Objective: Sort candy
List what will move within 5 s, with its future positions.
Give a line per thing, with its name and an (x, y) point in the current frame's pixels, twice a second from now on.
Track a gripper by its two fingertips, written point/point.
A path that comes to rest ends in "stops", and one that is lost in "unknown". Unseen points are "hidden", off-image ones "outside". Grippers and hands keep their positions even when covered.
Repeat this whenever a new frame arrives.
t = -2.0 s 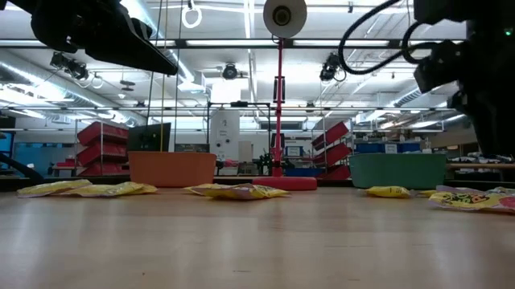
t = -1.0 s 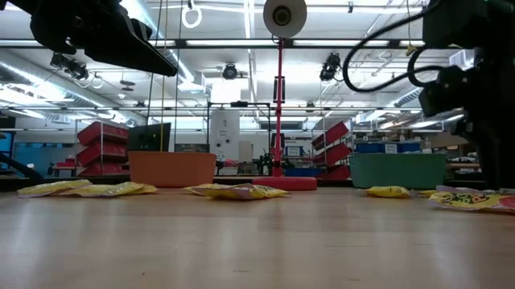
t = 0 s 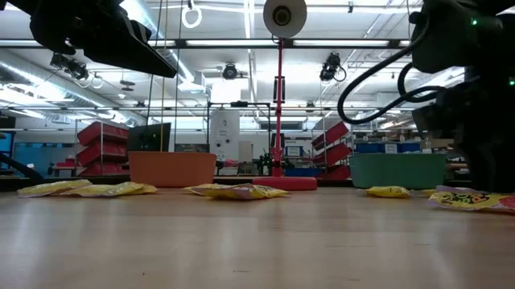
small blue candy packet: hidden (482, 174) (377, 104) (360, 108) (363, 138) hidden hidden hidden hidden hidden hidden
robot's right gripper: (508, 210)/(494, 205) (485, 178)/(482, 177) (377, 105)/(378, 105) (358, 106)/(360, 106) (358, 139)/(359, 139) (364, 163)/(366, 163) (360, 164)/(363, 163) (359, 164)/(362, 164) (357, 164)/(363, 163) (357, 164)/(364, 163) (356, 133)/(363, 133)

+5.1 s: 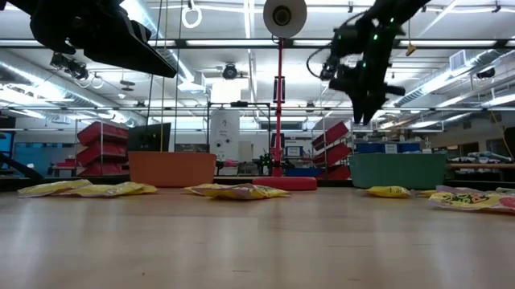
robot's right gripper: (356, 124)/(363, 124) (369, 96)/(371, 98) (419, 66)/(411, 71) (511, 117)/(494, 118) outside/(513, 169) outside outside/(511, 194) outside/(513, 198) outside outside (501, 141)/(499, 141)

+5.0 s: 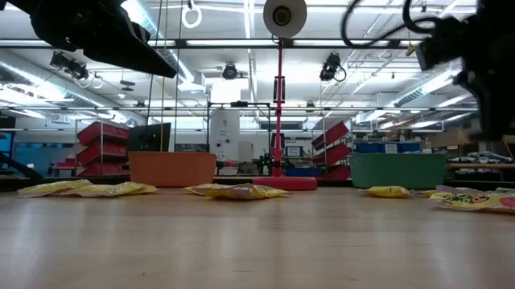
small dark candy packet: (488, 136) (436, 129) (385, 122) (379, 124) (392, 141) hidden hidden hidden hidden hidden hidden
robot's right gripper: (501, 141)/(499, 141) (389, 102)/(389, 102) (354, 116)/(354, 116) (377, 123)/(378, 123) (397, 147)/(398, 147) (399, 155)/(399, 155) (397, 156)/(399, 156) (394, 155)/(400, 155) (392, 155)/(401, 155) (372, 145)/(381, 146) (343, 127)/(347, 129)

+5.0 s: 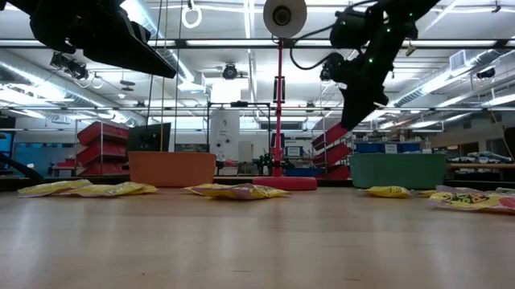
robot's right gripper: (343, 127)/(347, 129) (426, 132)/(432, 132) (487, 136)/(497, 133) outside outside (513, 194)/outside (511, 179)/outside outside (513, 187)/(513, 187) (513, 169)/(512, 169) outside

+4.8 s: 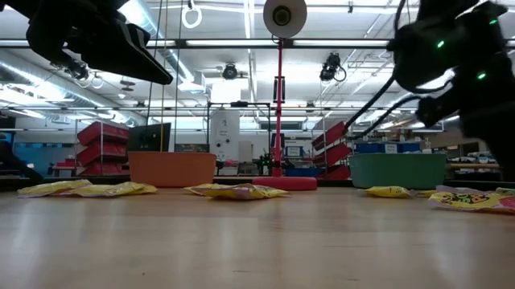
robot's right gripper: outside outside (493, 176)/(494, 176) (492, 186)/(482, 183) outside/(500, 197) outside (507, 172)/(506, 172) (493, 154)/(493, 154) outside outside outside

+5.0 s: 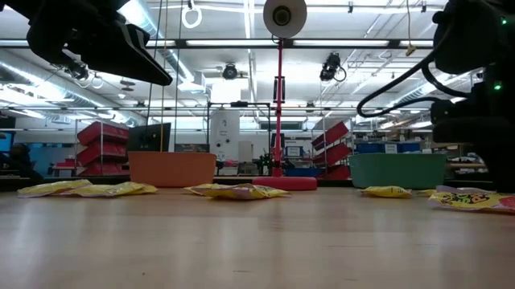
small green candy packet: hidden hidden (499, 155) (418, 127) (379, 119) (386, 131) (403, 148) (406, 152) hidden hidden hidden
robot's right gripper: outside outside (490, 161)/(494, 160) (401, 114)/(404, 113) (364, 121)/(367, 121) (381, 129)/(384, 129) (400, 150)/(403, 149) (400, 153)/(405, 153) (398, 153)/(406, 153) (395, 150)/(405, 150) (397, 133)/(403, 132)

